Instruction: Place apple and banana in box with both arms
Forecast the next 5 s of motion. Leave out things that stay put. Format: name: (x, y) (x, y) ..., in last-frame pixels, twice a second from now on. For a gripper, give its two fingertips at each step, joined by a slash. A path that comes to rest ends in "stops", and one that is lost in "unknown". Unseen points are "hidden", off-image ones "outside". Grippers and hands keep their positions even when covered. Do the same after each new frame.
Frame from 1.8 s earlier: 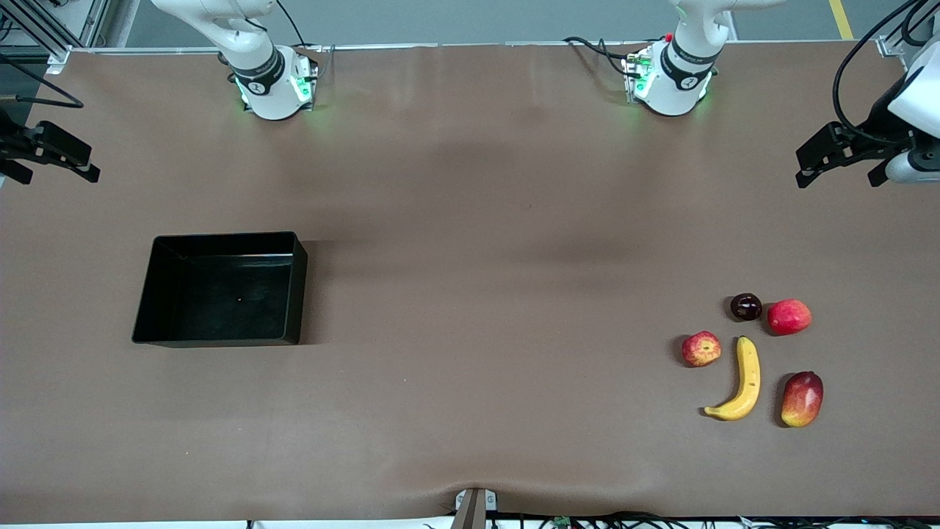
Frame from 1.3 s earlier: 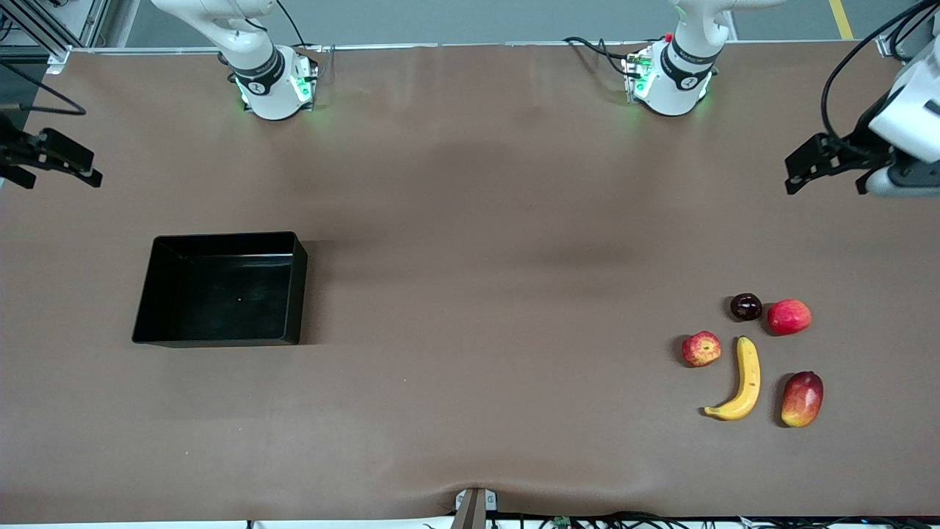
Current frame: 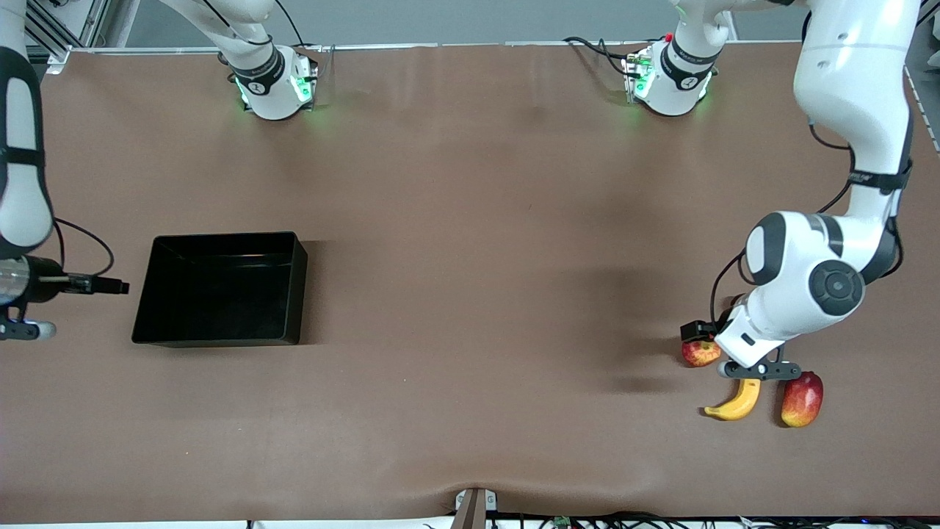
black box: (220, 289) (221, 289) (222, 288) (225, 288) (264, 292) (319, 297) (426, 300) (491, 296) (505, 294) stops
red-yellow apple: (701, 348) (702, 350) (704, 352) (706, 354) (721, 363) (738, 368) (742, 343) (674, 308) hidden hidden hidden
robot's left gripper: (688, 340)/(731, 341) (681, 342)/(723, 341) (679, 347)/(718, 345) (691, 353)/(720, 352) (709, 367)/(741, 365) (720, 365)/(754, 363) (733, 342)/(772, 340) (666, 304)/(703, 302) (548, 279)/(579, 276) (522, 281)/(549, 278) (513, 283)/(551, 281)
robot's right gripper: (82, 285)/(124, 288) (113, 299)/(151, 297) (142, 294)/(152, 293) (150, 293)/(153, 293) (152, 294)/(154, 294) (243, 301)/(245, 301) (345, 297)/(348, 297) (426, 291)/(428, 291) (419, 300)/(438, 301) (318, 317)/(361, 322) (163, 292)/(212, 303)

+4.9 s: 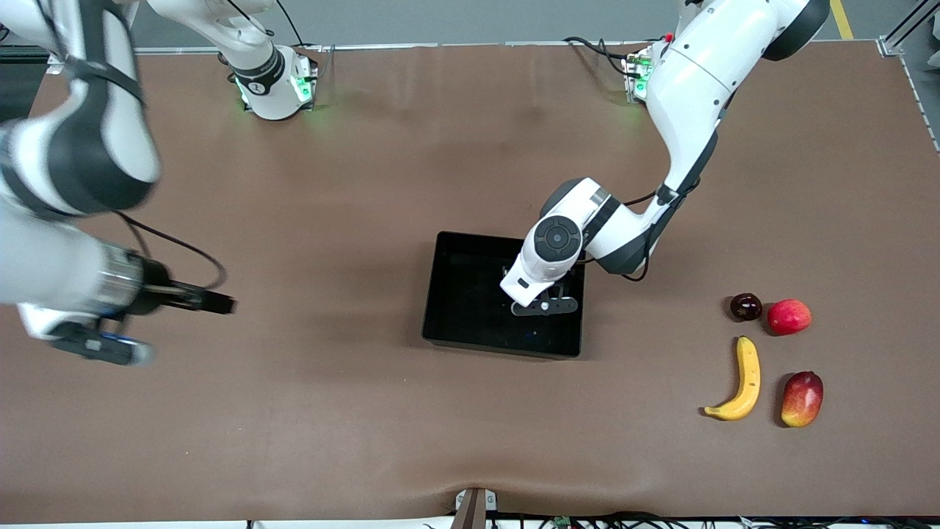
yellow banana: (740, 382) (740, 382) (740, 382) (740, 382) (727, 383) (695, 378) (607, 348) (516, 307) (498, 304) (480, 302) (474, 301)
robot's left gripper: (514, 281)/(548, 278) (569, 309)/(614, 302) (705, 347)/(752, 346) (724, 363)/(767, 366) (735, 366)/(753, 367) (704, 366)/(722, 368) (607, 326)/(626, 325) (501, 274)/(519, 272) (473, 282)/(489, 281) (475, 285)/(492, 283) (478, 299)/(518, 291)
robot's right gripper: (183, 296)/(231, 307) (59, 245)/(115, 250) (42, 182)/(100, 188) (47, 193)/(106, 197) (35, 193)/(98, 195) (34, 195)/(98, 194) (34, 195)/(98, 194) (33, 195)/(97, 195) (34, 195)/(98, 194) (45, 198)/(107, 196) (51, 193)/(113, 190)

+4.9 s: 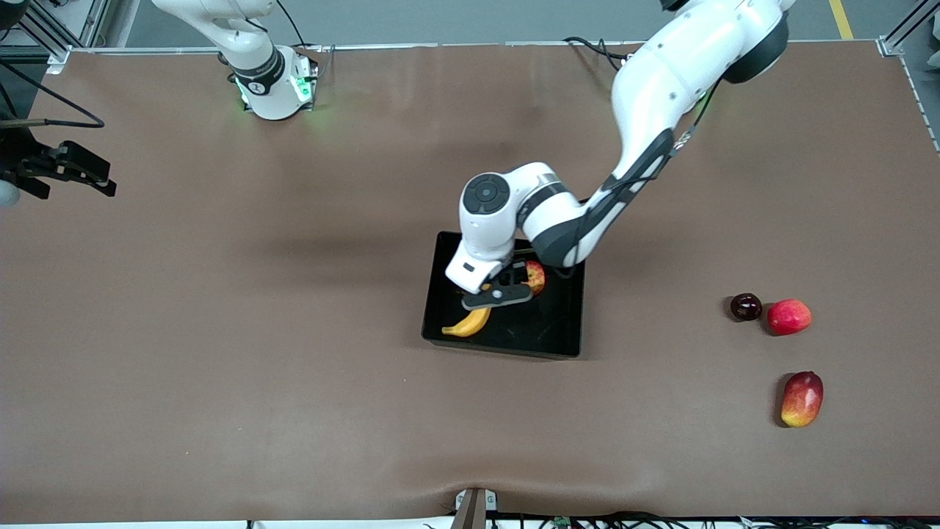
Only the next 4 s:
robot's left gripper: (470, 294)/(509, 288) (550, 318)/(597, 301) (673, 296)/(729, 281) (751, 223)/(819, 217) (782, 176)/(849, 172) (781, 166)/(846, 162) stops

